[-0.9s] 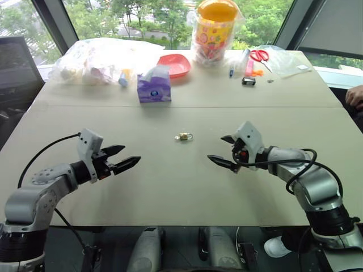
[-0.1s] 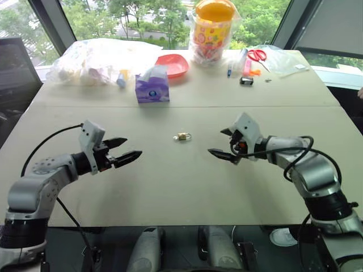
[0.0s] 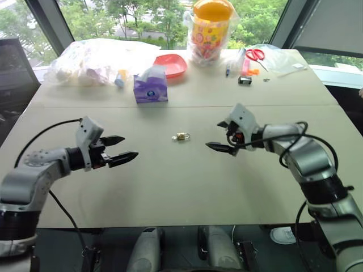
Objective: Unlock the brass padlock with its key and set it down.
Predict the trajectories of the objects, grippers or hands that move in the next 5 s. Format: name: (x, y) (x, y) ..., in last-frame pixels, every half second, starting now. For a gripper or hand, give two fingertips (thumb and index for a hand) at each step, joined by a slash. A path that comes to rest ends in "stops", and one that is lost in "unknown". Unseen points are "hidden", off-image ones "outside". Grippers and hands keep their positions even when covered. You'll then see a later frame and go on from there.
brass padlock: (183, 137) (183, 137) (180, 134) (182, 119) (176, 115) (177, 117) (178, 119) (177, 123) (177, 116) stops
small silver key: (174, 138) (175, 138) (173, 135) (173, 119) (166, 114) (167, 116) (168, 118) (168, 122) (167, 114) stops
left gripper: (125, 138)/(139, 153) (125, 140)/(136, 158) (127, 142)/(139, 158) (136, 119)/(147, 128) (160, 114)/(162, 116) (166, 115)/(167, 117) (170, 117)/(170, 119) (169, 120)/(170, 122) (170, 118)/(173, 123) (169, 110)/(173, 117) (172, 112)/(173, 115)
right gripper: (217, 125)/(205, 144) (185, 129)/(181, 147) (179, 130)/(177, 138) (179, 115)/(178, 123) (173, 110)/(171, 119) (173, 112)/(172, 121) (175, 114)/(173, 124) (175, 118)/(173, 127) (175, 110)/(173, 120) stops
person's hand: (362, 99)/(360, 95) outside outside (356, 92)/(351, 88) (358, 90)/(352, 86) (344, 87)/(337, 85) (334, 87)/(328, 85) (336, 93)/(331, 91) outside outside outside

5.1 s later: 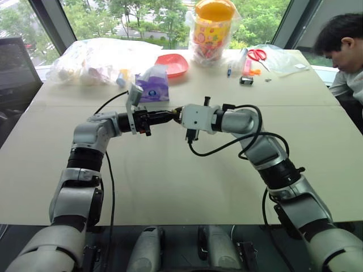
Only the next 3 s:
brass padlock: (178, 114) (174, 111) (173, 115) (174, 117) (177, 121) (190, 137) (195, 148)
small silver key: (169, 113) (164, 111) (163, 114) (163, 115) (167, 118) (181, 135) (185, 147)
left gripper: (172, 112)/(174, 115) (168, 109)/(169, 112) (167, 112)/(169, 115) (168, 114)/(170, 117) (172, 117)/(174, 119) (187, 134)/(188, 135) (196, 141)/(195, 144)
right gripper: (176, 109)/(174, 119) (186, 109)/(180, 120) (179, 111)/(177, 115) (182, 117)/(181, 120) (191, 124)/(190, 127) (230, 139)/(228, 142) (217, 143)/(216, 145)
person's hand: outside outside outside outside outside (337, 95)/(332, 90) (334, 88)/(328, 83)

